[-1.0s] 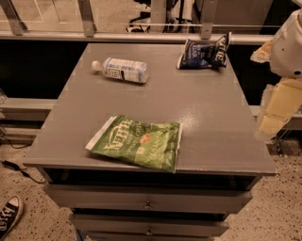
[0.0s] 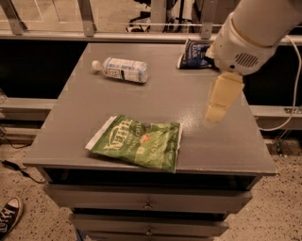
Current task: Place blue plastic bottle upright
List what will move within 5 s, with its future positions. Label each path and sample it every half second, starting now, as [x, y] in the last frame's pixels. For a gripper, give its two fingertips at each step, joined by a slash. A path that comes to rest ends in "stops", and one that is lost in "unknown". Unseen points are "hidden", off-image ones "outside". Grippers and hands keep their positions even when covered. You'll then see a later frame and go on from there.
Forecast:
robot gripper: [209, 124]/[207, 55] [190, 115]/[194, 53] [171, 107]/[182, 51] [149, 97]/[165, 49] [121, 86]/[141, 48] [101, 78]/[122, 48] [96, 77]/[112, 50] [97, 81]/[110, 55] [100, 85]/[109, 59] [106, 81]/[112, 60] [109, 77]/[112, 63]

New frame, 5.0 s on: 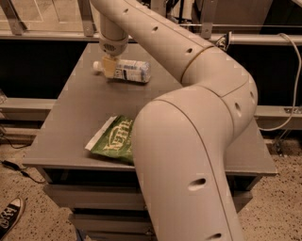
clear plastic water bottle: [124, 70] [126, 59] [127, 47] [129, 43] [139, 44] [151, 49] [159, 57] [163, 62] [167, 66] [170, 68] [172, 67]
robot gripper: [109, 77]/[112, 63] [110, 64]/[114, 49] [109, 50]/[115, 33] [111, 42]/[121, 26] [123, 40]/[133, 24] [138, 45]/[147, 29] [149, 55]/[156, 39] [154, 59]/[162, 44] [159, 63]/[168, 49] [163, 65]/[172, 51] [164, 68]/[176, 50]

